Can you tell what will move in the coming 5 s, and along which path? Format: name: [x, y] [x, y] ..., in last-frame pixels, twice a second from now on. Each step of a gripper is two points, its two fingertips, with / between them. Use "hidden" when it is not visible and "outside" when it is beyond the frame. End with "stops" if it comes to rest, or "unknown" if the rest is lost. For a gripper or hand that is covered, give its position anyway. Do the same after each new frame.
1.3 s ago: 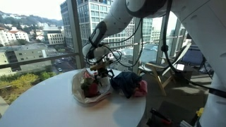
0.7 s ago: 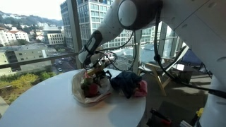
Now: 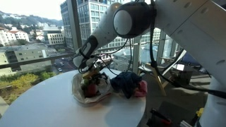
white and red plastic bag: [91, 87] [90, 86] [89, 84] [88, 84] [89, 85] [90, 84] [94, 83] [99, 85] [102, 88] stops
red and green plush toy: [90, 88] [89, 86] [87, 85] [86, 86] [86, 87] [88, 85] [92, 84] [99, 87] [104, 89] stops
gripper: [108, 84]/[99, 88] [108, 86]/[99, 89] [105, 88]/[96, 89] [101, 91]/[97, 91] [100, 91]/[100, 91] [103, 81]/[102, 81] [106, 70]/[106, 70] [110, 63]/[110, 63] [117, 73]/[113, 74] [116, 68]/[106, 70] [102, 71]/[90, 70]

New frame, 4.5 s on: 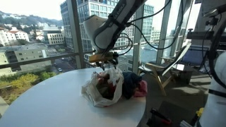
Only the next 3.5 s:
white and red plastic bag: [103, 89] [103, 89] [103, 89] [102, 89] [99, 88] [91, 88] [87, 90] [84, 91]
red and green plush toy: [105, 89] [105, 89] [105, 90] [104, 90] [100, 89] [91, 89] [87, 90] [83, 92]
gripper: [115, 68]/[105, 70] [101, 72]/[89, 71] [95, 87]/[84, 87] [92, 89]/[88, 89] [83, 89]/[82, 89] [71, 77]/[70, 77] [62, 59]/[60, 58] [72, 61]/[66, 61]

